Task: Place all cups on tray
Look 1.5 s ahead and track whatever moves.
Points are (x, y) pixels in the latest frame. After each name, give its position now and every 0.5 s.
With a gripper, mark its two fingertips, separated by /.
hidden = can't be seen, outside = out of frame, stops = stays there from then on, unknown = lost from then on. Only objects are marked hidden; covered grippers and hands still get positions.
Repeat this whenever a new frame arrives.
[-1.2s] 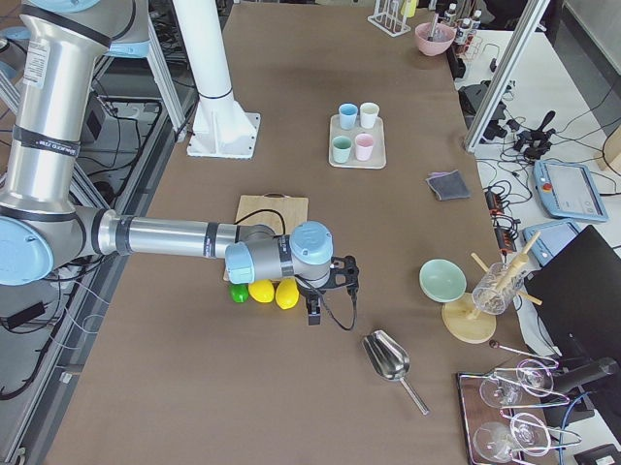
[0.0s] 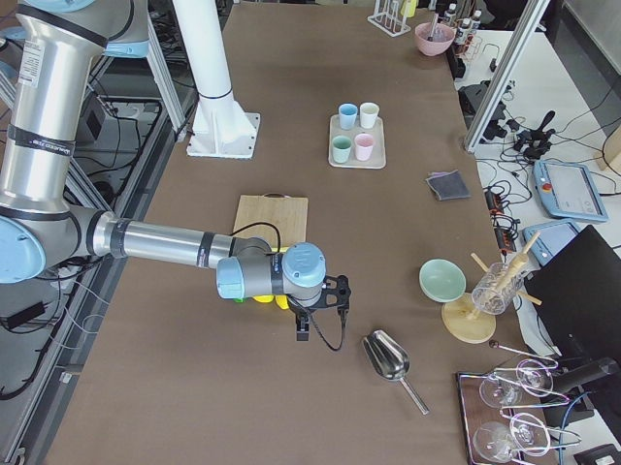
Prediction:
robot's right gripper: (304, 298)/(304, 331) (311, 281)/(310, 314) (306, 279)/(307, 311) (303, 286)/(303, 320)

